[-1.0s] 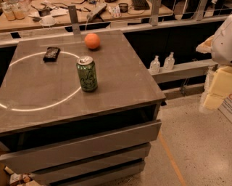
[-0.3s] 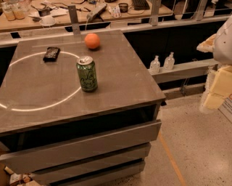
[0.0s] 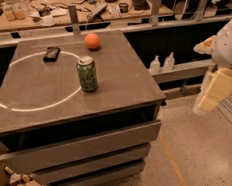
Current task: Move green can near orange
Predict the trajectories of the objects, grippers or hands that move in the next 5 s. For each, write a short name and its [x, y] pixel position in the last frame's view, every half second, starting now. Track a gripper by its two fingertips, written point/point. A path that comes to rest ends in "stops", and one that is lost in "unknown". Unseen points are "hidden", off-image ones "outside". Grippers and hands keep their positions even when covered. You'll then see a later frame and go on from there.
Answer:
green soda can: [87, 74] [87, 74] [87, 74] [87, 74] [87, 74] [87, 74] [87, 74] [87, 74] [86, 74] [82, 76] [79, 79]
robot gripper: [194, 49]/[198, 112] [179, 66]/[173, 128] [174, 64]/[158, 125] [170, 61]/[154, 120] [155, 54]/[140, 106] [135, 53]/[123, 99] [115, 54]/[105, 97] [98, 54]/[88, 96] [85, 55]/[75, 93] [78, 61]/[70, 89] [75, 65]/[68, 83]

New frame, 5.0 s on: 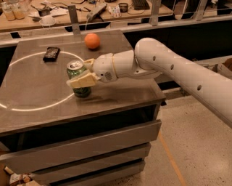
green soda can: [79, 79] [94, 58] [111, 39] [118, 35] [121, 33] [119, 34] [115, 36] [113, 38] stops
robot gripper: [75, 65]/[68, 83] [90, 44]/[83, 62] [108, 25]/[99, 43] [116, 23]/[107, 36] [119, 23]/[111, 34] [117, 24]/[110, 34] [113, 27]/[106, 36] [110, 27]/[102, 39] [108, 25]/[97, 45] [115, 22]/[100, 42] [136, 13]/[111, 33]

